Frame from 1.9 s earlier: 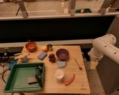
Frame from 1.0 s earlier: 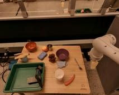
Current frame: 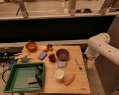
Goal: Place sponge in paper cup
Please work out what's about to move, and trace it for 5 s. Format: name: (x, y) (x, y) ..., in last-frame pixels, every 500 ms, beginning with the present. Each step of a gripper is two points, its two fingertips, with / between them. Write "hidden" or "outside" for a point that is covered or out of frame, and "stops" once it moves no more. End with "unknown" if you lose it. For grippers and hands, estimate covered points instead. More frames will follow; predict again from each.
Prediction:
robot's right gripper: (88, 68)/(84, 55) (86, 67)/(81, 54) (83, 65)/(77, 53) (82, 64)/(74, 53) (79, 63)/(71, 52) (77, 62)/(68, 52) (75, 61)/(65, 51) (74, 59)/(63, 51) (72, 58)/(60, 50) (70, 56)/(58, 49) (68, 55)/(56, 49)

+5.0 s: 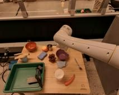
robot's right gripper: (68, 55)/(56, 49) (66, 53)/(54, 47) (64, 51)/(52, 47) (62, 50)/(50, 46) (59, 50)/(47, 46) (58, 49)/(46, 46) (56, 53)/(45, 49) (53, 54)/(43, 50) (50, 53)/(40, 51) (49, 55)/(38, 53) (48, 56)/(38, 55)

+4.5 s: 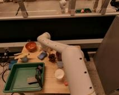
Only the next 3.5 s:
robot's right gripper: (49, 55)/(38, 53) (48, 56)/(38, 55) (47, 57)/(37, 56) (44, 55)/(39, 54) (42, 53)/(41, 53) (45, 53)/(38, 52) (47, 54)/(37, 52) (47, 55)/(37, 53)

